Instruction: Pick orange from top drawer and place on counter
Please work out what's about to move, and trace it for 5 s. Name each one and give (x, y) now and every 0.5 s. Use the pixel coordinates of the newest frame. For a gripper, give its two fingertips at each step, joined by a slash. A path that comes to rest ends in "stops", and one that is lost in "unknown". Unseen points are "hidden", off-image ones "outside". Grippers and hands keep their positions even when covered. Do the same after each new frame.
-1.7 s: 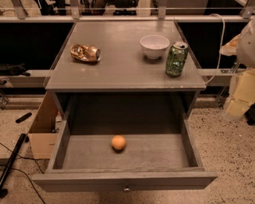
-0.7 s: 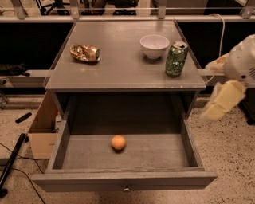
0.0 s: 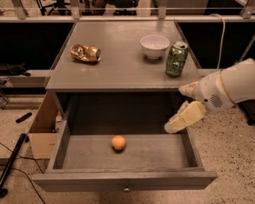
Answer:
robot gripper: (167, 129)/(180, 89) (157, 133)/(172, 95) (145, 141)/(162, 105) (133, 148)/(151, 115) (124, 152)/(144, 120) (115, 157)/(137, 125) (107, 157)/(130, 125) (103, 153)/(124, 124) (107, 143)/(116, 131) (107, 141)/(115, 132) (108, 140)/(114, 132)

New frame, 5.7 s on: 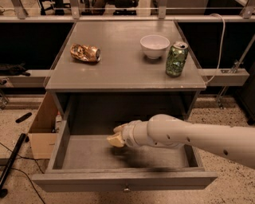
orange: (119, 140) (124, 120) (133, 95) (133, 92) (130, 80) (126, 66) (122, 62) (123, 65) stops
robot gripper: (108, 139)/(114, 130) (112, 118)/(119, 109) (119, 93)/(126, 82) (118, 90)/(125, 79) (116, 79)/(122, 68) (111, 65)/(117, 55) (108, 60)/(113, 52) (111, 63)/(115, 55) (112, 63)/(116, 57) (112, 67)/(119, 54) (112, 78)/(129, 45)

